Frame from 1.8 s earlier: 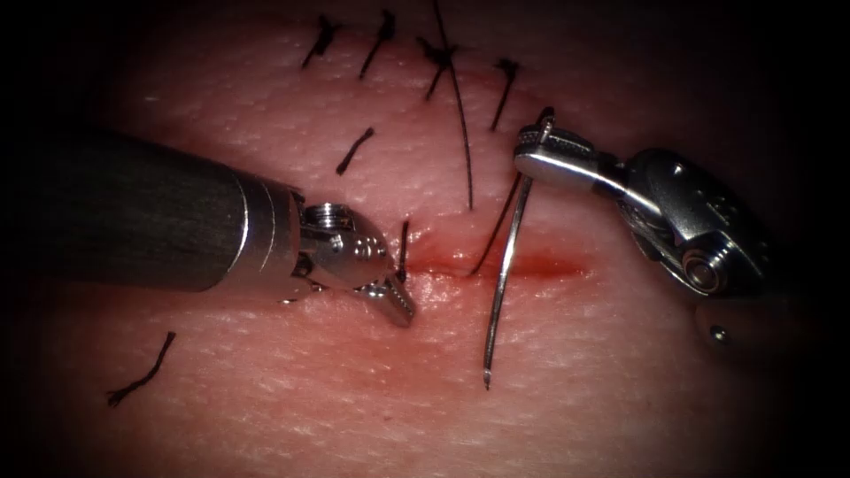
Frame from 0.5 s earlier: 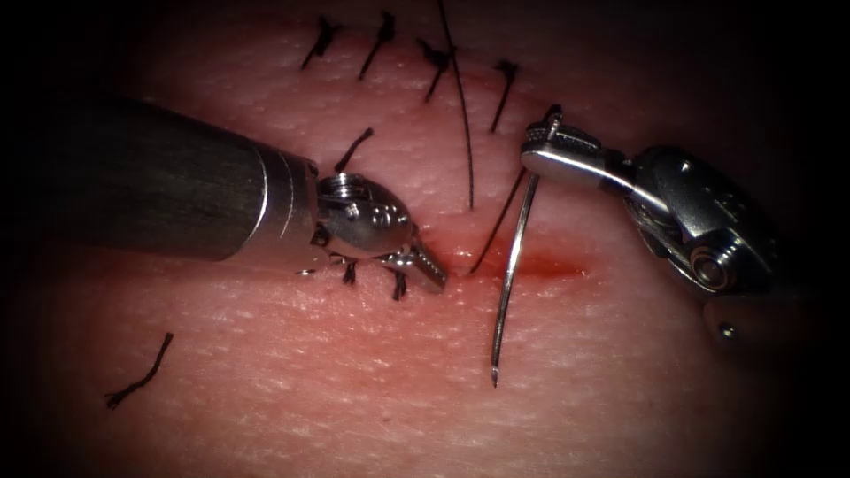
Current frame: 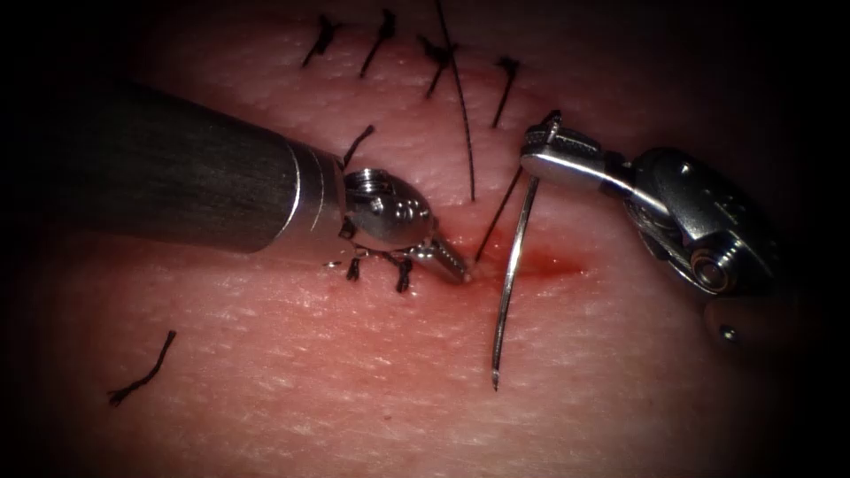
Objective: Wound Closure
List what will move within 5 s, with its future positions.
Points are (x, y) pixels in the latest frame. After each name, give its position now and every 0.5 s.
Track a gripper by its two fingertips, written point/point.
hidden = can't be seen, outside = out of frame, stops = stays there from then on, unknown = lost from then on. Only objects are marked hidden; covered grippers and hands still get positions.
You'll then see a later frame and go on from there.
curved suture needle: (518, 254) (518, 258) (515, 264) (524, 226) (498, 194) (479, 191) (468, 225) (460, 261) (462, 264) (464, 254) (463, 246)
black suture thread: (481, 158) (479, 160) (471, 157) (466, 147) (455, 142) (447, 143) (440, 153) (436, 161) (448, 160) (457, 158) (458, 156)
left gripper: (452, 244)/(467, 279) (453, 252)/(461, 273) (466, 257)/(449, 285) (467, 253)/(441, 287) (459, 254)/(437, 289) (456, 253)/(434, 288) (455, 250)/(432, 285) (453, 244)/(431, 285) (426, 227)/(420, 280) (418, 254)/(422, 303) (435, 315)/(437, 347)
right gripper: (522, 159)/(527, 135) (522, 165)/(527, 141) (519, 172)/(524, 146) (530, 136)/(538, 111) (507, 111)/(515, 87) (485, 117)/(493, 93) (458, 164)/(465, 139) (434, 200)/(442, 174) (437, 200)/(447, 173) (442, 189)/(451, 163) (438, 182)/(449, 156)

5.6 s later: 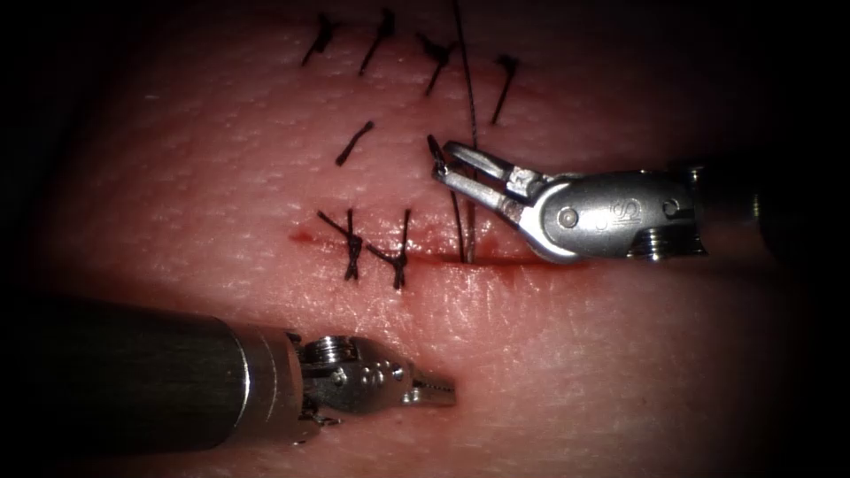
curved suture needle: (462, 236) (461, 227) (460, 217) (462, 204) (464, 183) (443, 165) (445, 171) (431, 212) (414, 226) (406, 230) (397, 233)
black suture thread: (460, 154) (458, 149) (457, 144) (457, 138) (457, 130) (458, 121) (462, 123) (443, 161) (429, 181) (428, 185) (425, 190)
left gripper: (456, 388)/(456, 400) (456, 383)/(456, 395) (454, 380)/(454, 392) (450, 384)/(448, 398) (446, 388)/(445, 400) (444, 391)/(443, 403) (444, 392)/(442, 404) (445, 394)/(443, 405) (444, 395)/(443, 407) stops
right gripper: (434, 173)/(446, 147) (428, 157)/(440, 131) (425, 141)/(437, 115) (432, 123)/(446, 100) (437, 101)/(447, 82) (434, 72)/(443, 58) (453, 74)/(461, 63) (450, 119)/(482, 76) (470, 146)/(489, 82) (403, 181)/(396, 109) (356, 208)/(338, 148)

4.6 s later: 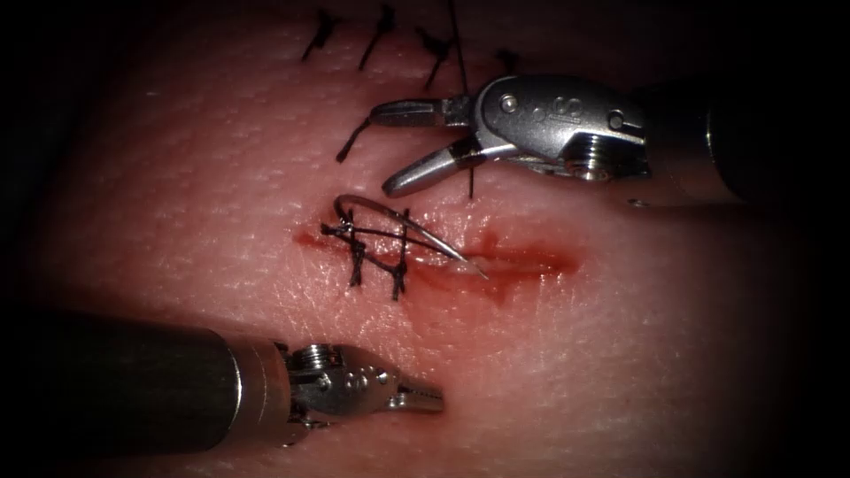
curved suture needle: (405, 231) (396, 234) (389, 239) (385, 246) (377, 258) (376, 260) (381, 251) (405, 233) (438, 204) (430, 173) (431, 181)
black suture thread: (428, 186) (424, 191) (421, 197) (418, 203) (414, 210) (414, 210) (414, 205) (421, 195) (432, 178) (429, 163) (430, 166)
left gripper: (444, 397)/(442, 409) (441, 400)/(439, 412) (440, 401)/(439, 413) (441, 402)/(440, 414) (440, 402)/(439, 414) (440, 403)/(438, 415) (440, 405)/(439, 417) (448, 402)/(446, 414) (464, 392)/(462, 404) (468, 391)/(467, 403) (455, 408)/(453, 419)
right gripper: (385, 189)/(372, 116) (348, 213)/(329, 156) (331, 235)/(306, 186) (327, 254)/(296, 207) (314, 266)/(298, 242) (310, 276)/(277, 244) (309, 270)/(277, 234) (328, 233)/(319, 210) (360, 179)/(354, 154) (355, 141)/(350, 116) (357, 146)/(356, 121)

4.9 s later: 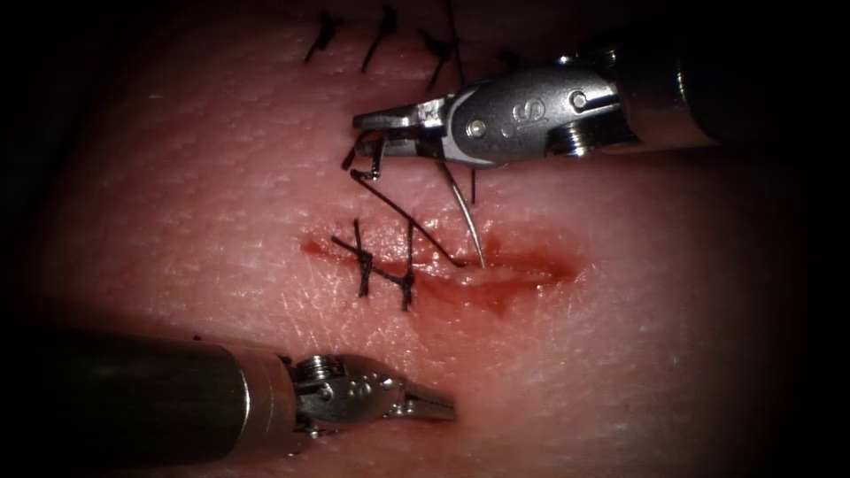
curved suture needle: (429, 181) (438, 182) (437, 199) (433, 223) (448, 228) (460, 233) (456, 241) (451, 250) (447, 266) (444, 309) (441, 335)
black suture thread: (429, 166) (434, 165) (435, 172) (435, 177) (442, 166) (447, 156) (442, 155) (437, 154) (431, 157) (421, 178) (422, 190)
right gripper: (355, 147)/(353, 122) (369, 139)/(369, 115) (373, 151)/(375, 127) (377, 172)/(381, 149) (403, 165)/(411, 143) (422, 161)/(433, 140) (416, 172)/(426, 152) (410, 182)/(420, 164) (405, 203)/(414, 188) (405, 262)/(410, 251) (405, 292)/(410, 284)

